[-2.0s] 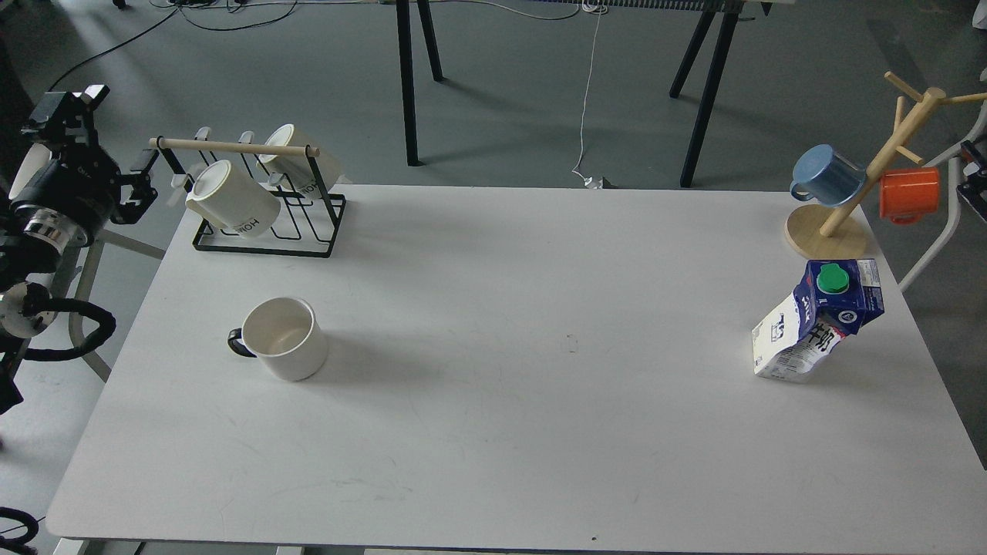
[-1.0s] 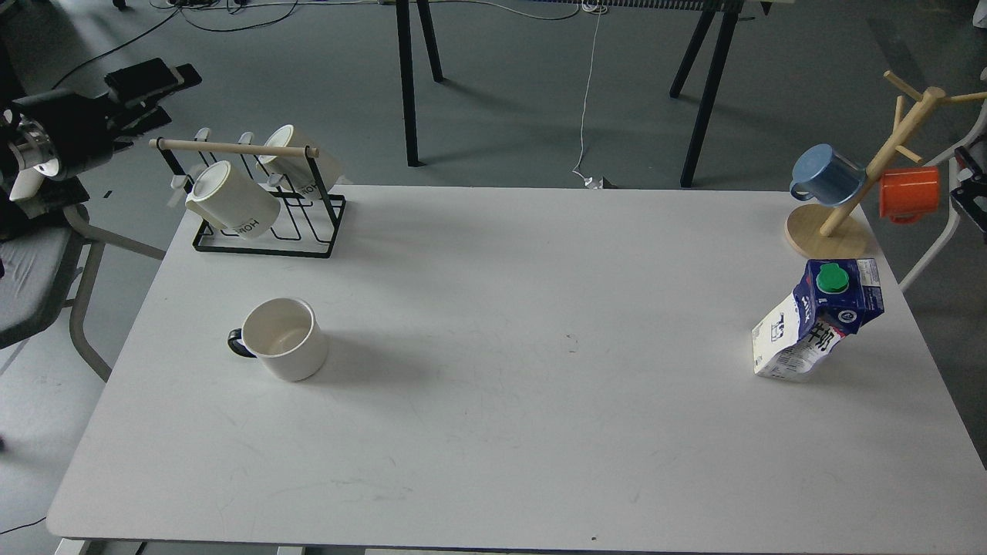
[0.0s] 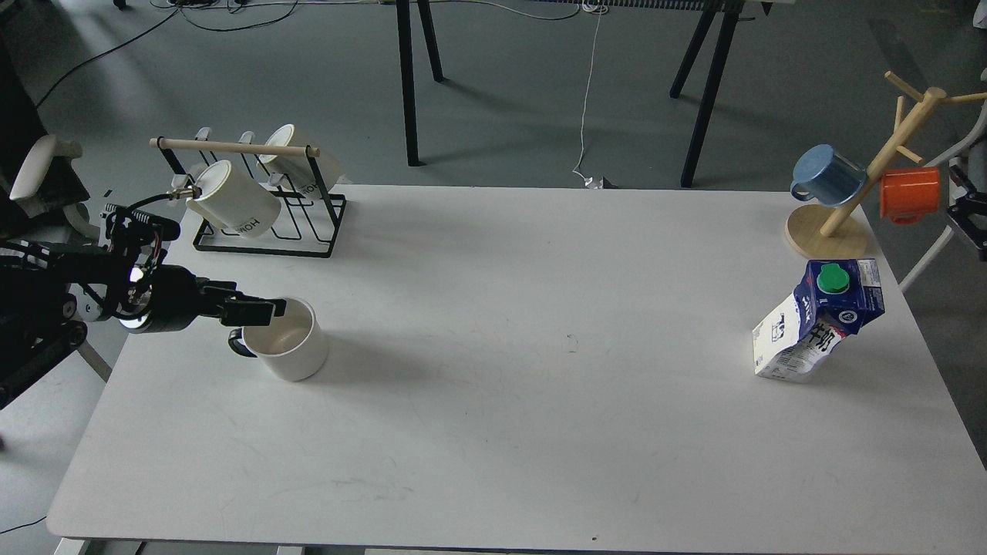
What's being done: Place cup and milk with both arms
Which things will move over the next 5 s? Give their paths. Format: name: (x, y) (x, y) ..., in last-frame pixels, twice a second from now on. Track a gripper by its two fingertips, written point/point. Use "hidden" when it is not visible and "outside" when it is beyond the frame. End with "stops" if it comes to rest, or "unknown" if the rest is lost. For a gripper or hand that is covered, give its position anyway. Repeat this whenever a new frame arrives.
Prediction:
white mug with black handle: (284, 339) (284, 339) (284, 339) (288, 333) (361, 281) (496, 298) (536, 326) (550, 342) (516, 338) stops
robot's left gripper: (280, 308)/(233, 293) (283, 322)/(245, 310) (269, 319)/(269, 319) (269, 309)/(269, 309) (346, 252)/(346, 252) (499, 280)/(499, 280) (526, 302)/(525, 301) (539, 316)/(535, 313) (504, 314)/(498, 310) (504, 318)/(491, 308) (482, 280)/(448, 276)
robot's right gripper: outside/(954, 171) outside/(953, 171) outside/(946, 175) outside/(925, 186) outside/(932, 185) outside/(944, 187) outside/(953, 186) outside/(955, 193) outside/(953, 194) outside/(953, 200) outside/(958, 192)

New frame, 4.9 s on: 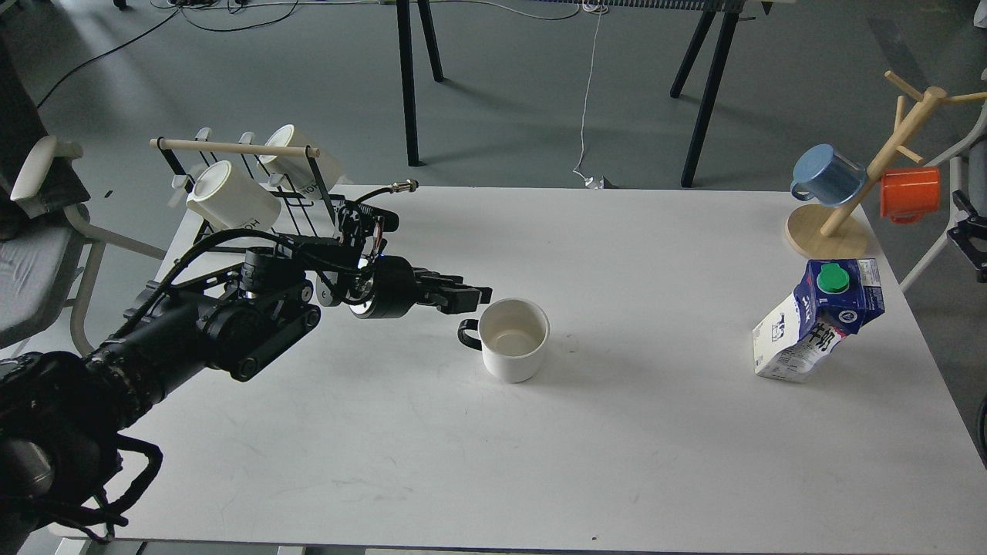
blue and white milk carton: (814, 319) (814, 319) (814, 319) (814, 319) (814, 319) (813, 318) (809, 315) (804, 313) (730, 277) (643, 297) (604, 314)
robot's left gripper: (489, 296)/(454, 283) (330, 94)/(328, 141) (228, 87)/(252, 147) (240, 107)/(261, 165) (240, 122)/(260, 179) (237, 137)/(256, 194) (233, 148)/(251, 204) (219, 155)/(238, 210) stops
robot's right gripper: outside/(958, 195) outside/(974, 164) outside/(961, 293) (945, 362)/(873, 373) (879, 359)/(813, 373) (836, 339)/(773, 353) (834, 318)/(773, 330) (805, 319)/(781, 324) (741, 275)/(719, 282) (634, 303)/(614, 314) (607, 317)/(588, 329)

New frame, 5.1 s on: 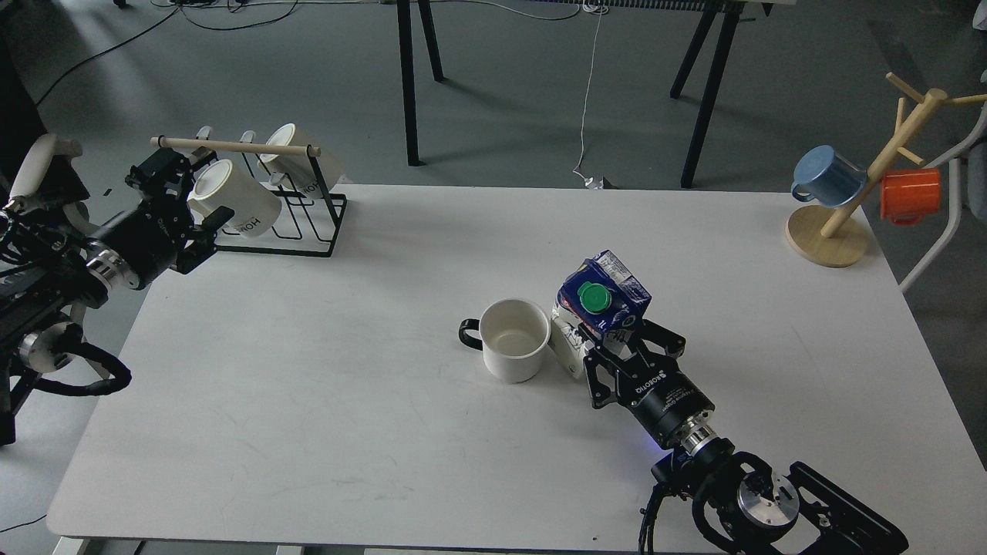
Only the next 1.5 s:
robot's right gripper: (600, 317)/(579, 330) (603, 324)/(578, 339) (620, 325)/(568, 358) (700, 360)/(646, 399)

